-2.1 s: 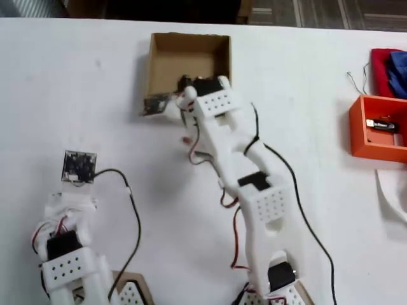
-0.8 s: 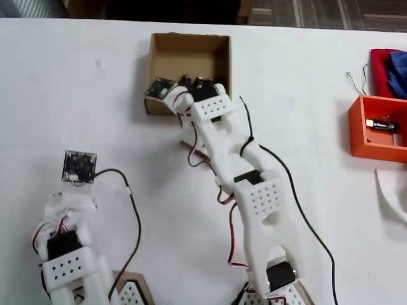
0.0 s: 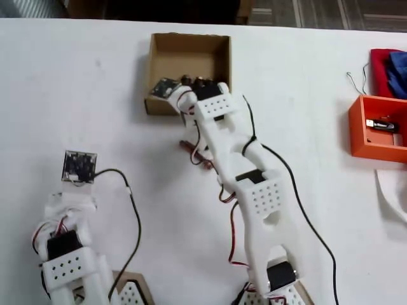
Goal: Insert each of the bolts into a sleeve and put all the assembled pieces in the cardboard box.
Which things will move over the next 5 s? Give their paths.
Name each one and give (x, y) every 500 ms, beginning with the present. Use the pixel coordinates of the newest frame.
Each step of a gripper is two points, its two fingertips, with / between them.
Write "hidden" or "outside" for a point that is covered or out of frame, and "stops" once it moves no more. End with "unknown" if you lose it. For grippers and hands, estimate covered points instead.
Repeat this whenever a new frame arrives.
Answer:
black sleeve: hidden hidden hidden hidden hidden hidden (222, 102) (254, 169) (275, 170) (289, 169) (302, 169)
left gripper: (74, 201)/(81, 201) (74, 201)/(81, 201) (74, 201)/(81, 201) (74, 201)/(81, 201) (74, 201)/(81, 201) (74, 201)/(81, 201) (74, 201)/(81, 201) (88, 190)/(95, 196) (113, 161)/(120, 177) (146, 150)/(151, 168) (179, 141)/(182, 160)
right gripper: (204, 147)/(216, 138) (203, 151)/(213, 142) (205, 147)/(215, 139) (207, 144)/(218, 137) (211, 131)/(221, 124) (215, 115)/(226, 108) (221, 108)/(232, 100) (250, 174)/(262, 168) (269, 176)/(282, 171) (283, 175)/(296, 172) (296, 174)/(309, 173)

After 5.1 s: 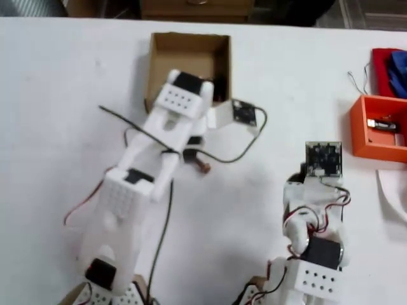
copper bolt: (194, 158) (193, 159) (187, 160) (187, 160) (186, 159) (186, 159) (186, 159) hidden (132, 129) hidden hidden
black sleeve: (305, 169) (304, 169) (304, 169) (304, 169) (304, 169) (304, 169) (304, 169) (306, 168) (301, 167) (297, 144) (300, 150)
left gripper: (186, 139)/(188, 159) (191, 149)/(196, 172) (192, 154)/(193, 164) (192, 154)/(193, 164) (191, 154)/(193, 163) (191, 155)/(193, 163) (191, 156)/(193, 163) (182, 143)/(185, 150) (131, 121)/(137, 126) (88, 151)/(95, 154) (88, 152)/(95, 155)
right gripper: (298, 174)/(312, 173) (298, 174)/(311, 173) (298, 174)/(311, 173) (298, 174)/(311, 173) (298, 174)/(311, 173) (298, 174)/(311, 173) (298, 174)/(311, 173) (299, 173)/(313, 172) (294, 171)/(308, 170) (291, 149)/(306, 144) (293, 153)/(310, 147)

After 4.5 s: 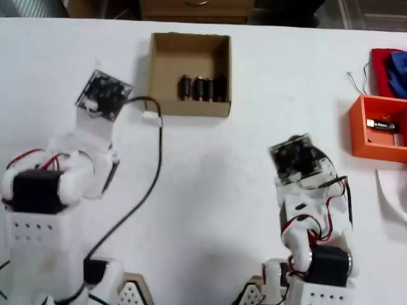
copper bolt: hidden hidden hidden hidden (93, 96) (89, 77) (175, 72) (235, 64) (233, 70) (233, 78) (225, 94)
black sleeve: (297, 144) (300, 150) (293, 152) (293, 153) (261, 142) (228, 136) (223, 134) hidden hidden hidden hidden
left gripper: (88, 151)/(95, 154) (88, 152)/(95, 155) (88, 152)/(95, 156) (88, 152)/(95, 156) (87, 109)/(99, 110) (81, 81)/(98, 80) (166, 72)/(183, 76) (226, 64)/(243, 69) (224, 69)/(240, 75) (225, 78)/(241, 83) (217, 96)/(233, 102)
right gripper: (291, 149)/(306, 144) (293, 153)/(310, 147) (286, 156)/(303, 148) (285, 156)/(302, 149) (252, 143)/(269, 138) (219, 137)/(236, 131) (213, 135)/(232, 130) (207, 132)/(225, 128) (211, 128)/(229, 123) stops

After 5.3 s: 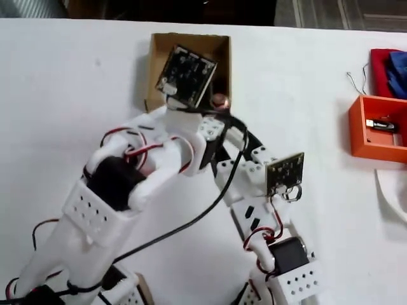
copper bolt: (219, 104) (228, 114) (227, 71) (216, 41) (196, 53) (175, 64) (171, 73) (169, 81) (168, 85) (165, 87) (161, 89)
black sleeve: hidden (228, 126) (226, 76) (216, 42) (196, 53) (175, 64) (171, 72) (169, 79) (168, 83) (165, 85) (161, 88)
left gripper: (212, 107)/(228, 112) (219, 118)/(234, 123) (132, 139)/(145, 145) (67, 160)/(81, 167) (72, 179)/(87, 184) (77, 198)/(94, 201) (78, 203)/(96, 204) (78, 203)/(96, 205) (78, 203)/(96, 205) (77, 200)/(96, 202) (77, 197)/(95, 198)
right gripper: (212, 127)/(230, 123) (217, 127)/(235, 121) (215, 78)/(233, 74) (206, 45)/(223, 44) (188, 56)/(203, 54) (170, 67)/(182, 65) (166, 74)/(178, 73) (164, 81)/(176, 80) (162, 84)/(178, 82) (180, 72)/(198, 70) (204, 57)/(223, 55)

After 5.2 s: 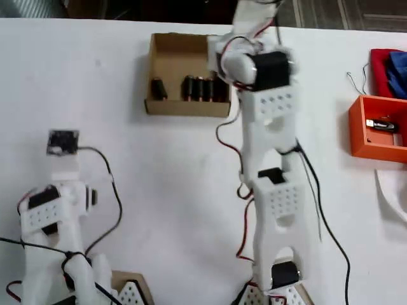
left gripper: (76, 196)/(95, 197) (52, 168)/(74, 163) (56, 182)/(77, 182) (64, 194)/(84, 192) (85, 200)/(104, 199) (105, 207)/(124, 207) (107, 207)/(125, 207) (111, 210)/(129, 210) stops
right gripper: (213, 51)/(233, 48) (255, 71)/(280, 70) (276, 179)/(307, 180) (261, 195)/(282, 194) (260, 203)/(280, 202) (258, 211)/(278, 210) stops

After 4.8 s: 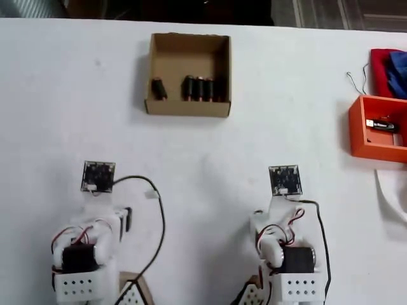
right gripper: (258, 212)/(278, 210) (258, 212)/(278, 210) (258, 212)/(278, 210) (258, 212)/(278, 210) (258, 212)/(278, 210) (258, 212)/(278, 210) (252, 212)/(272, 210) (246, 213)/(265, 209) stops

